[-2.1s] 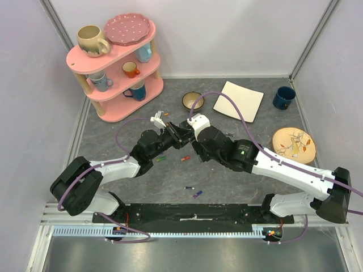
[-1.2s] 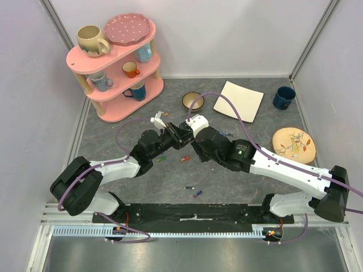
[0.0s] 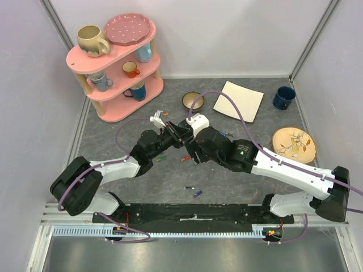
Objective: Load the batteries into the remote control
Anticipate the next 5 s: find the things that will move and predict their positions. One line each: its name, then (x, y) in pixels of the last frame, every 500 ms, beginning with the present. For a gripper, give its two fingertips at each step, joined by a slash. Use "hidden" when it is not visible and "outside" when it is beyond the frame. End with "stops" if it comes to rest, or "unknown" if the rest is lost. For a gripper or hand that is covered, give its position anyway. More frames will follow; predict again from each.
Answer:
black remote control: (189, 144) (193, 139) (195, 147) (195, 147) (194, 147) (194, 147) (194, 147) (193, 148) (185, 146) (177, 157) (168, 159)
red-orange battery: hidden hidden (200, 157) (199, 158) (198, 159) (198, 159) (197, 160) (197, 160) (190, 156) (181, 169) (172, 172)
robot's left gripper: (197, 132)/(198, 131) (198, 133)/(198, 132) (200, 143)/(200, 142) (201, 143)/(201, 142) (200, 142)/(200, 141) (200, 142)/(200, 142) (199, 142)/(199, 141) (199, 142)/(199, 141) (192, 142)/(192, 141) (184, 150)/(183, 150) (174, 153)/(173, 153)
robot's right gripper: (190, 153)/(203, 144) (196, 141)/(212, 133) (199, 146)/(211, 141) (198, 154)/(205, 151) (195, 158)/(199, 156) (196, 155)/(199, 154) (196, 155)/(197, 154) (195, 156)/(200, 154) (210, 135)/(223, 133) (217, 149)/(229, 146) (189, 156)/(202, 149)

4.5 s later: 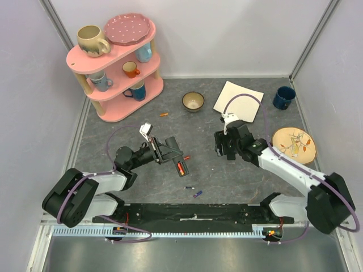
black remote control: (177, 157) (168, 159) (166, 162) (166, 162) (166, 162) (166, 161) (166, 159) stops
red-orange battery: (180, 169) (172, 172) (171, 175) (171, 175) (171, 175) (171, 174) (171, 171) (172, 168) stops
red-orange battery: (185, 159) (185, 159) (185, 159) hidden hidden hidden hidden hidden hidden (208, 148) hidden
robot's left gripper: (183, 152)/(182, 152) (173, 154)/(173, 154) (171, 157)/(171, 157) (171, 157)/(171, 157) (171, 157)/(171, 157) (171, 157)/(171, 157) (171, 152)/(171, 152) (168, 149)/(168, 149) stops
robot's right gripper: (216, 149)/(227, 146) (188, 157)/(200, 149) (181, 161)/(192, 154) (181, 159)/(192, 153) (183, 158)/(191, 154) (189, 157)/(196, 154) (205, 134)/(212, 138) (208, 142)/(213, 147) (206, 144)/(212, 150) (204, 144)/(212, 151) (206, 144)/(216, 148)

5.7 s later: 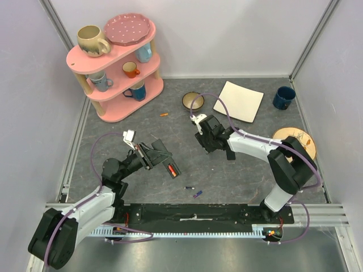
black remote control: (167, 159) (167, 159) (167, 159) (167, 159) (168, 158) (177, 152) (183, 152) (184, 151) (186, 154) stops
red-orange battery: (172, 171) (172, 171) (172, 171) (172, 171) (174, 170) (182, 164) (188, 163) (190, 162) (192, 164) stops
red-orange battery: hidden hidden hidden hidden hidden (209, 145) (207, 155) (200, 162) (196, 163) stops
robot's left gripper: (171, 153)/(171, 153) (171, 153)/(171, 153) (171, 153)/(171, 153) (171, 153)/(171, 153) (172, 153)/(172, 153) (182, 146)/(182, 146) (188, 147)/(189, 147) (189, 146)/(189, 145) (190, 149)/(191, 148) stops
robot's right gripper: (205, 148)/(211, 144) (205, 149)/(210, 146) (206, 148)/(208, 147) (205, 149)/(209, 146) (207, 148)/(207, 148) (207, 147)/(207, 147) (206, 157)/(206, 157) (200, 163)/(200, 163) (196, 164)/(196, 163) stops

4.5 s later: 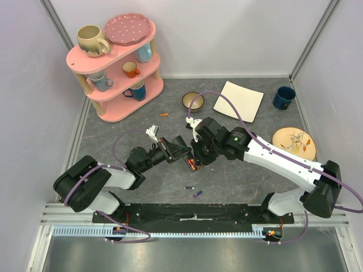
black remote control: (187, 154) (186, 154) (185, 154) (185, 154) (186, 155) (185, 155) (185, 155) (186, 155) (187, 157) (189, 159) (191, 160)
red-orange battery: (192, 164) (191, 165) (191, 165) (190, 165) (191, 166) (191, 165) (191, 165) (191, 166) (193, 168) (194, 170) (195, 171)
robot's left gripper: (191, 149)/(191, 148) (190, 149)/(191, 149) (189, 148)/(189, 148) (189, 149)/(190, 149) (190, 150)/(191, 150) (190, 150)/(190, 149) (190, 150)/(191, 149) (190, 151)/(191, 150) (192, 152)/(192, 151) (193, 153)/(193, 152) (197, 155)/(197, 154)
robot's right gripper: (196, 163)/(196, 163) (196, 164)/(196, 164) (195, 164)/(195, 164) (195, 165)/(195, 164) (195, 164)/(196, 164) (194, 163)/(196, 162) (194, 163)/(197, 161) (193, 163)/(198, 160) (191, 161)/(197, 157) (198, 146)/(205, 143) (199, 162)/(211, 154)

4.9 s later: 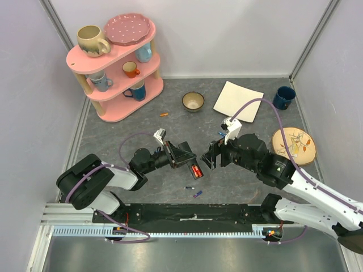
robot's right gripper: (200, 156)/(214, 148) (199, 168)/(208, 160) (199, 169)/(206, 163) (199, 173)/(204, 166) (199, 174)/(203, 168) (199, 172)/(203, 167) (199, 172)/(202, 167) stops

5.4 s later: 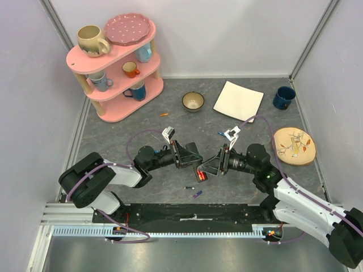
black remote control: (196, 162) (196, 162) (196, 162) (196, 161) (197, 160) (196, 159) (189, 156) (181, 158) (179, 160) stops
red-orange battery: (200, 175) (199, 175) (199, 175) (199, 174) (200, 173) (200, 171) (193, 167) (185, 170) (183, 173) stops
red-orange battery: (202, 174) (202, 175) (202, 174) (202, 174) (202, 173) (202, 171) (196, 166) (188, 169) (185, 172) stops
robot's left gripper: (202, 158)/(202, 157) (202, 158)/(202, 157) (202, 158)/(202, 158) (203, 156)/(203, 155) (203, 156)/(203, 155) (203, 155)/(203, 154) (196, 149)/(196, 149) (187, 156)/(187, 156) stops
robot's right gripper: (198, 168)/(202, 164) (197, 170)/(199, 168) (197, 170)/(198, 168) (197, 172)/(198, 170) (196, 172)/(198, 170) (197, 173)/(198, 172) (203, 151)/(213, 145) (223, 150)/(239, 149) (226, 153)/(238, 152) stops

